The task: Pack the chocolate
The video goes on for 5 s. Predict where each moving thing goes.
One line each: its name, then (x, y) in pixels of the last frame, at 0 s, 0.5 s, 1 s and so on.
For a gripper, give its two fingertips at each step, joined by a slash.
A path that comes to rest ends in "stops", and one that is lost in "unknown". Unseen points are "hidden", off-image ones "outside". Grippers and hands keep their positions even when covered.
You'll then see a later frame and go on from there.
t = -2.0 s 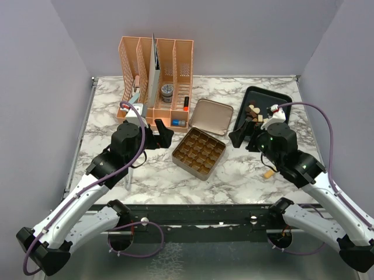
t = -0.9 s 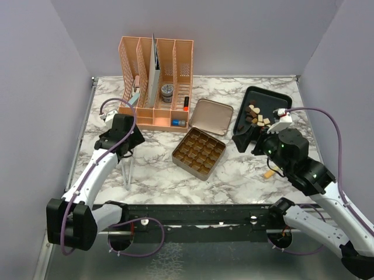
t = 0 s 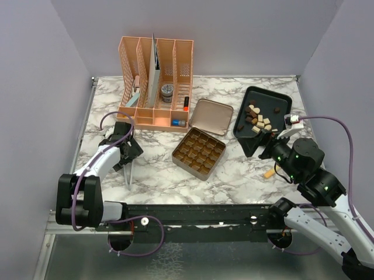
metal tongs: (128, 169) (134, 167) (134, 167) (134, 167) (134, 167) (134, 164) (130, 148) (131, 138) (143, 133) (177, 131) (211, 124)
robot's left gripper: (122, 166)/(137, 155) (129, 168)/(142, 160) (128, 166)/(143, 159) (128, 164)/(142, 159) (127, 164)/(141, 158) (128, 163)/(139, 158) (126, 152)/(137, 148) (125, 138)/(136, 135) (139, 130)/(150, 130) (174, 128)/(185, 131) (206, 120)/(215, 125)
robot's right gripper: (240, 138)/(258, 136) (240, 139)/(258, 137) (244, 140)/(262, 137) (246, 140)/(265, 136) (248, 141)/(267, 136) (249, 141)/(267, 136) (248, 141)/(267, 137) (246, 140)/(264, 137) (251, 139)/(269, 137) (255, 136)/(272, 135) (263, 133)/(281, 133)

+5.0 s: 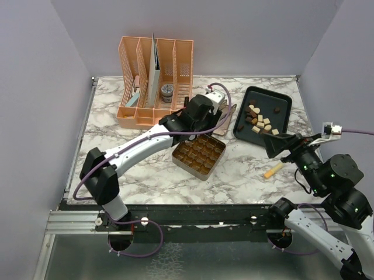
metal tongs: (212, 124) (223, 125) (226, 126) (225, 132) (225, 134) (225, 135) (225, 134) (221, 130) (200, 131) (185, 135) (182, 138)
dark chocolate piece: (241, 127) (241, 127) (241, 127) (241, 127) (241, 127) (241, 127) (241, 125) (238, 119) (215, 116) hidden hidden
robot's left gripper: (206, 120)/(214, 126) (218, 124)/(225, 130) (219, 125)/(225, 130) (222, 131)/(228, 136) (222, 131)/(228, 136) (223, 133)/(228, 138) (223, 133)/(228, 137) (223, 125)/(229, 129) (197, 130)/(204, 133) (178, 135)/(185, 138) (177, 138)/(183, 140)
robot's right gripper: (263, 133)/(280, 133) (276, 132)/(292, 135) (275, 135)/(290, 139) (277, 136)/(291, 141) (280, 137)/(293, 142) (279, 137)/(292, 142) (276, 138)/(289, 143) (275, 138)/(288, 143) (272, 141)/(285, 146) (268, 141)/(282, 146) (268, 141)/(283, 146)

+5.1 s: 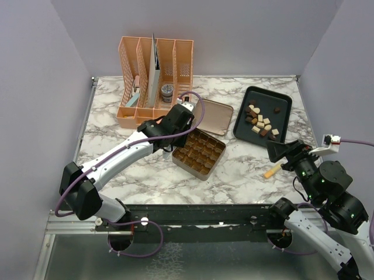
metal tongs: (182, 138) (182, 143) (182, 143) (189, 137) (211, 131) (233, 127) (233, 129) (234, 131) (234, 132) (234, 130) (223, 133)
robot's left gripper: (177, 138)/(183, 140) (177, 140)/(184, 143) (177, 141)/(185, 144) (185, 135)/(192, 138) (209, 130)/(216, 134) (229, 124)/(235, 128) (231, 125)/(237, 130) (229, 129)/(236, 134) (231, 129)/(237, 133) (230, 131)/(235, 134) (227, 124)/(233, 127)
robot's right gripper: (268, 141)/(282, 146) (268, 141)/(282, 146) (268, 141)/(282, 146) (268, 141)/(282, 146) (272, 140)/(286, 146) (276, 141)/(290, 147) (278, 141)/(291, 147) (279, 141)/(292, 147) (280, 143)/(293, 148) stops

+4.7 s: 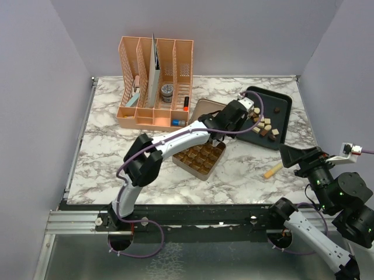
metal tongs: (233, 129) (217, 135) (202, 141) (189, 147) (189, 149) (189, 151) (192, 149) (208, 140) (224, 130) (236, 125) (238, 126)
robot's left gripper: (229, 126)/(235, 130) (217, 128)/(223, 131) (194, 134)/(200, 137) (186, 142)/(193, 145) (186, 144)/(192, 148) (186, 147)/(193, 151) (186, 147)/(194, 151) (193, 138)/(201, 142) (214, 128)/(221, 133) (233, 123)/(240, 128) (232, 124)/(239, 129)
robot's right gripper: (281, 144)/(295, 150) (278, 145)/(292, 151) (269, 147)/(284, 152) (267, 146)/(282, 152) (266, 145)/(281, 151) (266, 145)/(280, 151) (265, 146)/(280, 151) (265, 146)/(280, 151) (267, 144)/(282, 150) (272, 144)/(286, 150) (272, 144)/(286, 150)

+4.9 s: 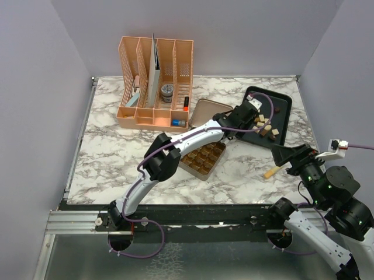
metal tongs: (238, 125) (238, 127) (237, 128) (237, 127) (230, 128) (213, 136) (200, 143) (196, 148) (195, 151) (197, 147) (205, 141)
dark chocolate piece: hidden hidden hidden hidden hidden hidden (217, 126) (212, 132) hidden hidden hidden
robot's left gripper: (233, 124)/(240, 129) (233, 126)/(239, 130) (233, 126)/(239, 130) (233, 127)/(238, 131) (228, 125)/(234, 128) (213, 130)/(219, 134) (196, 141)/(203, 144) (192, 146)/(198, 150) (193, 149)/(199, 152) (192, 150)/(200, 154) (203, 137)/(211, 142)

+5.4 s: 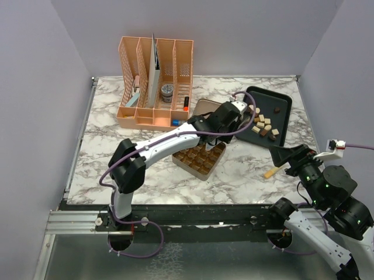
metal tongs: (228, 132) (241, 136) (242, 137) (241, 138) (240, 140) (237, 139) (228, 138) (210, 147) (201, 153) (200, 155) (199, 156)
white rectangular chocolate: (256, 129) (256, 129) hidden hidden hidden hidden (244, 123) (226, 132) (217, 140) (217, 143) (216, 145)
robot's left gripper: (223, 131)/(230, 136) (236, 134)/(244, 140) (237, 135)/(244, 140) (238, 136)/(244, 140) (237, 137)/(243, 142) (235, 134)/(241, 138) (224, 135)/(230, 139) (203, 144)/(210, 149) (198, 151)/(205, 155) (197, 154)/(204, 159) (197, 154)/(205, 159)
robot's right gripper: (271, 145)/(285, 151) (272, 145)/(286, 151) (272, 145)/(286, 151) (273, 145)/(286, 151) (273, 145)/(286, 151) (273, 146)/(287, 152) (274, 146)/(287, 152) (275, 146)/(288, 153) (272, 149)/(287, 156) (264, 151)/(279, 159) (261, 152)/(277, 159)

